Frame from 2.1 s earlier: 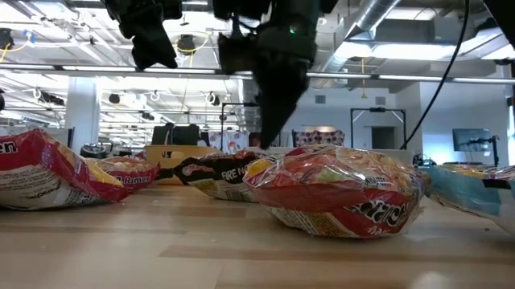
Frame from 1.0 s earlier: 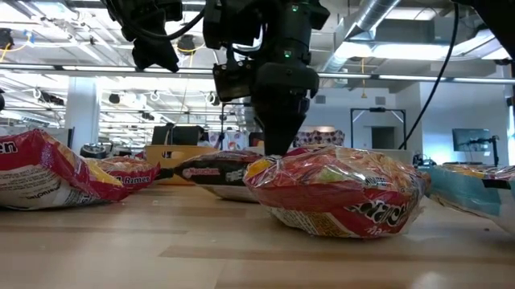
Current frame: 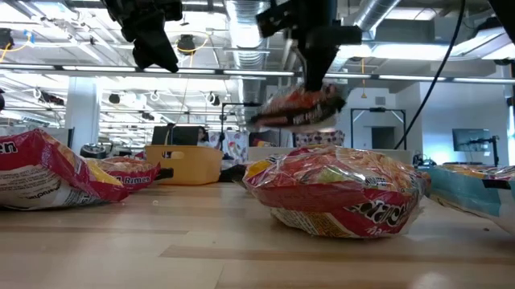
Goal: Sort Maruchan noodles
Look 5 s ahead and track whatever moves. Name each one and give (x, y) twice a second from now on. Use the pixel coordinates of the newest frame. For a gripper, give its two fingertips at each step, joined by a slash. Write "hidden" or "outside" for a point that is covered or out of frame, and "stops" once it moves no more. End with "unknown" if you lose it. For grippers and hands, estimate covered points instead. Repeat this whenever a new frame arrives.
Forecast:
black Fire Noodle packet: (298, 108) (335, 87) (345, 106) (355, 126) (362, 143) (358, 147) (359, 150) hidden hidden hidden hidden
robot's left gripper: (177, 69)/(177, 63) (178, 70)/(178, 64) (178, 70)/(177, 64) (176, 71)/(176, 65) (175, 73)/(174, 66) (175, 72)/(174, 66) (174, 73)/(173, 67) (174, 73)/(173, 67) (173, 75)/(172, 69) (167, 81)/(169, 73) (164, 71)/(164, 59)
robot's right gripper: (315, 93)/(315, 93) (345, 78)/(345, 78) (368, 96)/(368, 96) (372, 117)/(372, 117) (363, 132)/(363, 132) (358, 135)/(357, 134) (357, 137)/(355, 134) (363, 135)/(360, 131) (359, 107)/(358, 102) (349, 77)/(350, 73) (343, 52)/(345, 49)

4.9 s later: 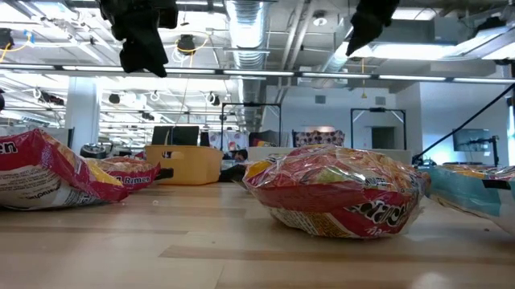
red Maruchan roast beef ramen packet: (117, 174) (117, 174) (117, 174) (117, 174) (117, 174) (117, 174) (117, 174) (117, 174) (119, 174) (128, 171) (140, 172)
robot's left gripper: (165, 73)/(166, 62) (158, 64)/(156, 50) (160, 66)/(157, 53) (161, 66)/(159, 53) (138, 87)/(139, 76) (101, 99)/(101, 89) (94, 132)/(94, 127) (90, 171)/(89, 172) (90, 177)/(89, 178) (101, 161)/(101, 161) (129, 170)/(129, 170)
robot's right gripper: (345, 55)/(347, 52) (347, 38)/(349, 39) (409, 5)/(404, 19) (445, 14)/(437, 30) (414, 60)/(411, 69) (400, 66)/(398, 75) (397, 68)/(394, 76) (397, 68)/(394, 76) (397, 68)/(394, 76) (393, 70)/(391, 77) (382, 77)/(381, 83)

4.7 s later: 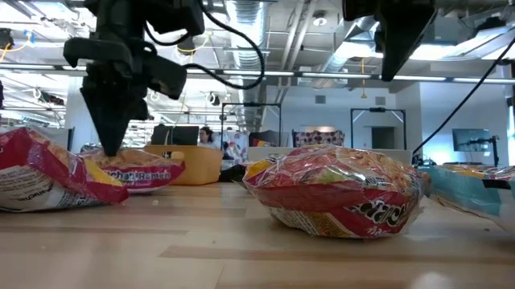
red Maruchan roast beef ramen packet: (131, 170) (145, 173) (159, 177) (161, 170) (196, 161) (196, 161) (194, 157) (197, 158) (197, 162) (188, 176) (188, 176)
robot's left gripper: (111, 156)/(111, 156) (138, 169)/(138, 169) (156, 160)/(156, 160) (162, 147)/(162, 147) (196, 132)/(196, 132) (190, 132)/(190, 132) (190, 127)/(190, 127) (195, 125)/(195, 125) (197, 124)/(197, 124) (194, 130)/(194, 130) (118, 132)/(118, 132)
robot's right gripper: (386, 73)/(385, 80) (376, 79)/(376, 85) (361, 80)/(363, 87) (360, 80)/(362, 86) (357, 82)/(359, 88) (367, 66)/(366, 75) (338, 19)/(333, 34) (342, 65)/(335, 76) (332, 101)/(331, 105) (335, 130)/(335, 135) (283, 89)/(285, 98)

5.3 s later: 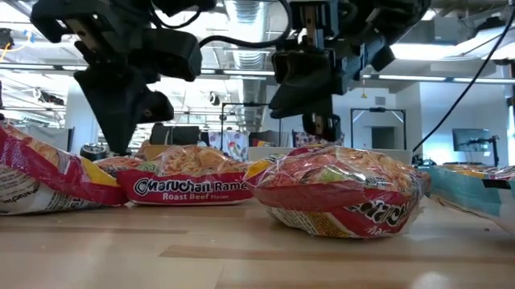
red Maruchan roast beef ramen packet: (188, 176) (188, 176) (195, 178) (225, 178) (236, 177) (236, 180) (235, 182) (246, 149) (258, 103) (264, 89) (267, 108)
robot's left gripper: (118, 152)/(118, 152) (138, 157)/(138, 157) (145, 191)/(145, 191) (184, 179)/(184, 179) (210, 171)/(210, 171) (218, 190)/(218, 190) (227, 186)/(227, 186) (204, 136)/(204, 136) (188, 70)/(188, 70) (173, 52)/(173, 52) (168, 55)/(168, 55)
robot's right gripper: (269, 102)/(271, 113) (262, 141)/(273, 166) (258, 145)/(274, 174) (260, 154)/(278, 180) (264, 160)/(283, 185) (263, 159)/(282, 183) (271, 171)/(273, 173) (274, 139)/(274, 140) (277, 80)/(277, 80) (279, 77)/(279, 77) (279, 89)/(279, 89)

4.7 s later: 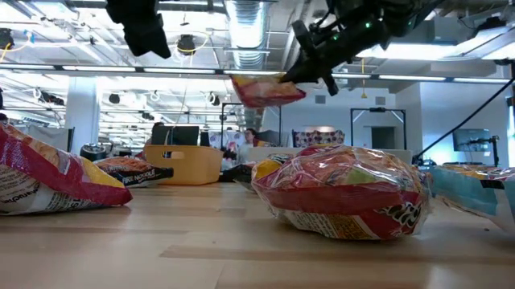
red Maruchan roast beef ramen packet: (266, 90) (267, 119) (280, 138) (282, 143) (283, 145) (283, 148) stops
robot's left gripper: (169, 55)/(169, 55) (168, 56)/(168, 56) (157, 75)/(157, 75) (164, 74)/(164, 74) stops
robot's right gripper: (280, 79)/(280, 79) (279, 106)/(279, 106) (288, 126)/(288, 126) (289, 129)/(289, 129) (286, 139)/(289, 140) (283, 135)/(290, 140) (278, 106)/(284, 111) (278, 121)/(284, 123) (286, 135)/(292, 137) (288, 140)/(295, 141) (288, 150)/(296, 152)

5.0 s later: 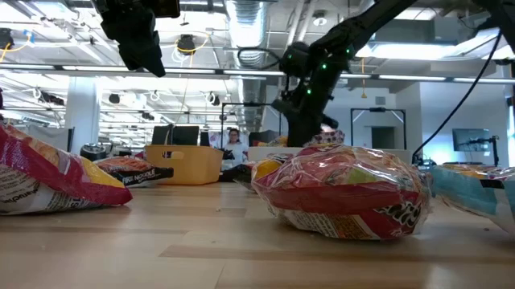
white plastic basket: (290, 165) (281, 165) (272, 165) (269, 165) (269, 165) (275, 165) (281, 165) (282, 165) (284, 165) stops
robot's right gripper: (288, 148)/(295, 149) (281, 146)/(288, 147) (275, 140)/(281, 142) (264, 144)/(270, 147) (264, 165)/(269, 167) (270, 167)/(276, 168) (268, 164)/(275, 165) (271, 164)/(278, 165) (276, 157)/(282, 158) (273, 154)/(280, 155) (275, 122)/(280, 125)

